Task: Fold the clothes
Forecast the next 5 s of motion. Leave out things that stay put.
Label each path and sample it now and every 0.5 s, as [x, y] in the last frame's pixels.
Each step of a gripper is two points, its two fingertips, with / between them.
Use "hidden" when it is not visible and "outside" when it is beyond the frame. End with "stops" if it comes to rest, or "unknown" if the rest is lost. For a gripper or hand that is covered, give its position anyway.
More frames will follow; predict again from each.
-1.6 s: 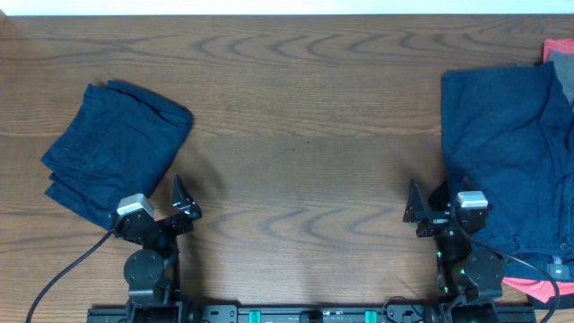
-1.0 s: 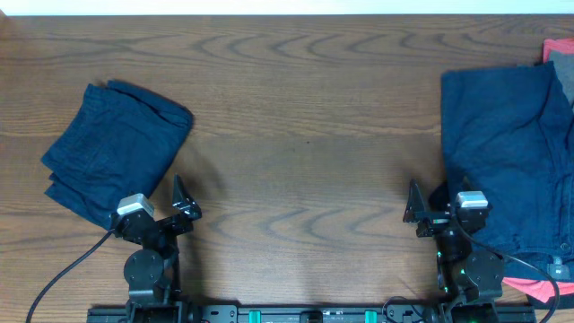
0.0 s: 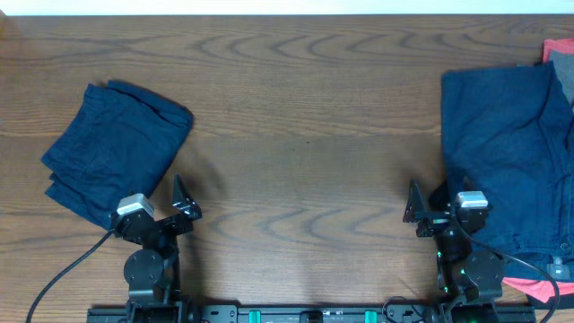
navy blue shorts: [515, 170] [515, 170] [515, 170] [515, 170] [515, 170] [515, 170] [515, 170] [511, 169] [502, 164] [433, 148] [418, 144]
robot's left gripper: [134, 192]/[176, 176] [134, 192]/[176, 176] [134, 192]/[176, 176] [153, 193]/[193, 181] [155, 191]/[198, 175] [162, 191]/[203, 175] [163, 192]/[204, 175] [163, 192]/[204, 175] [163, 192]/[205, 175] [163, 191]/[205, 174] [184, 192]/[221, 175]
robot's right gripper: [414, 180]/[463, 178] [414, 180]/[463, 178] [414, 180]/[463, 178] [416, 183]/[465, 183] [427, 158]/[478, 162] [431, 121]/[474, 124] [435, 141]/[467, 143] [451, 149]/[451, 149] [430, 121]/[430, 121] [300, 102]/[313, 99] [365, 129]/[411, 128]

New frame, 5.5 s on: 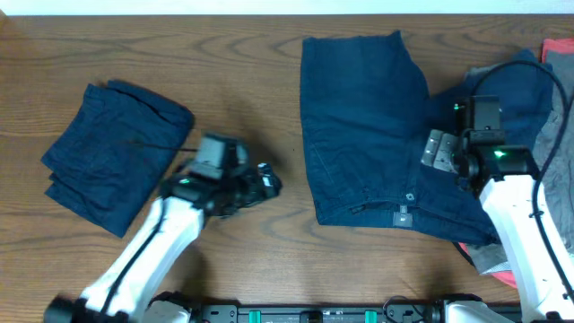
navy blue shorts: [418, 144] [414, 144] [404, 146] [285, 136] [275, 134] [275, 134] [275, 134] [275, 134] [275, 137] [272, 149] [272, 149]
robot's left gripper: [249, 200]/[284, 184] [316, 206]/[342, 196] [295, 203]/[296, 203] [167, 140]/[198, 116] [210, 234]/[248, 209] [256, 255]/[286, 223] [264, 260]/[289, 224] [263, 258]/[282, 229] [257, 250]/[258, 249] [226, 241]/[227, 240] [221, 245]/[222, 244]
robot's right gripper: [440, 149]/[488, 163] [447, 153]/[496, 169] [447, 155]/[496, 171] [441, 156]/[489, 171] [433, 157]/[479, 172] [432, 157]/[479, 172] [432, 157]/[479, 172] [432, 160]/[479, 175] [429, 166]/[475, 180] [379, 202]/[415, 220] [383, 193]/[403, 207]

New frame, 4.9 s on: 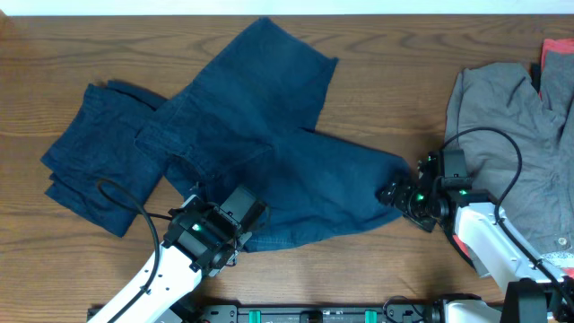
navy blue shorts: [272, 149] [272, 149] [286, 152] [309, 149] [314, 138] [303, 137] [287, 136] stops
robot's left gripper: [223, 243]/[223, 242] [223, 245]/[224, 244] [250, 244]/[251, 243] [254, 234]/[255, 233] [223, 192]/[224, 191] [203, 158]/[204, 157] [178, 181]/[196, 152] [183, 204]/[210, 170] [183, 214]/[211, 180] [189, 203]/[213, 171] [184, 206]/[208, 174]
robot's right gripper: [380, 193]/[405, 210] [397, 212]/[397, 212] [459, 186]/[459, 186] [489, 140]/[489, 140] [429, 70]/[429, 70] [385, 49]/[385, 49] [347, 58]/[384, 57] [340, 106]/[374, 106] [370, 136]/[407, 140] [386, 107]/[428, 112] [368, 104]/[382, 102]

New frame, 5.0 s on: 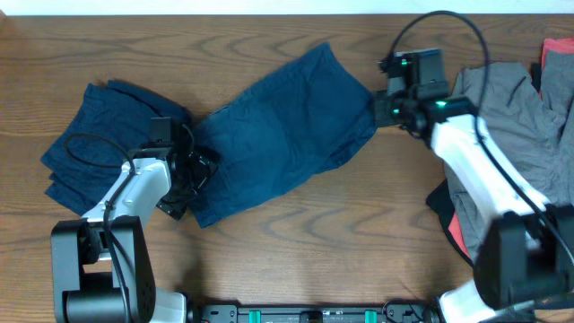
navy blue shorts: [283, 135] [279, 135] [288, 139] [288, 139] [288, 139] [317, 140] [317, 140] [318, 141] [310, 146] [292, 149] [285, 156]
robot's left gripper: [184, 206]/[208, 174] [185, 212]/[209, 180] [192, 216]/[218, 184] [193, 215]/[218, 183] [193, 215]/[218, 183] [199, 199]/[223, 168] [214, 186]/[240, 158] [230, 176]/[231, 175] [225, 181]/[225, 180] [227, 150]/[228, 150] [228, 137]/[229, 137]
robot's right gripper: [368, 104]/[382, 102] [358, 135]/[370, 133] [401, 143]/[414, 143] [379, 91]/[392, 91] [359, 124]/[372, 123] [401, 135]/[418, 137] [400, 125]/[425, 128] [396, 111]/[423, 114] [359, 125]/[359, 125] [275, 176]/[275, 176] [268, 178]/[273, 174]

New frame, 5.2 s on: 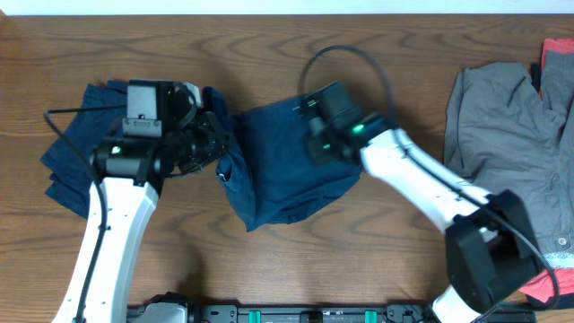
navy blue shorts: [283, 159] [290, 160] [296, 161] [295, 161] [294, 160] [291, 162] [293, 166] [295, 167] [297, 167] [301, 168] [240, 134]
robot's left gripper: [231, 138]/[231, 137] [263, 121]/[264, 120] [322, 132]/[325, 131] [276, 114]/[297, 103] [244, 108]/[267, 98] [235, 149]/[257, 141] [243, 207]/[258, 200] [223, 151]/[261, 137] [230, 148]/[267, 143] [269, 157]/[278, 157] [236, 132]/[237, 131]
robot's right gripper: [311, 147]/[317, 144] [352, 170]/[357, 169] [351, 172]/[358, 171] [366, 163]/[382, 162] [314, 173]/[327, 167] [318, 204]/[331, 200] [345, 145]/[365, 142] [349, 154]/[371, 151] [350, 155]/[371, 152] [351, 155]/[372, 152] [370, 143]/[393, 142]

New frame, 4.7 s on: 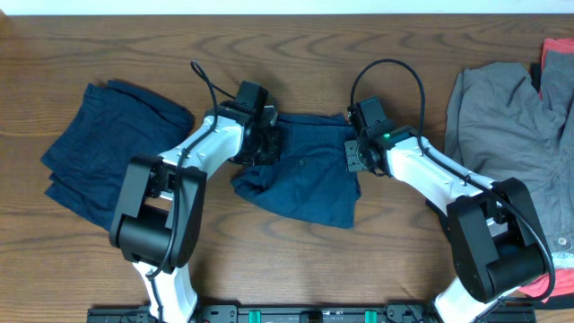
navy blue shorts: [302, 169] [199, 110] [136, 135] [127, 149] stops
robot's left gripper: [272, 158]/[274, 158] [169, 102]/[170, 101] [85, 151]/[87, 149] [87, 166]/[111, 130] [195, 185]/[235, 171] [197, 218]/[242, 210] [163, 208]/[213, 207] [155, 214]/[206, 213] stops
robot's right gripper: [352, 157]/[373, 154] [384, 135]/[409, 135] [385, 139]/[410, 139] [379, 141]/[411, 141] [394, 168]/[434, 182] [403, 190]/[446, 205] [437, 202]/[486, 211] [434, 222]/[484, 231] [439, 216]/[490, 225] [413, 190]/[466, 176] [409, 183]/[457, 176]

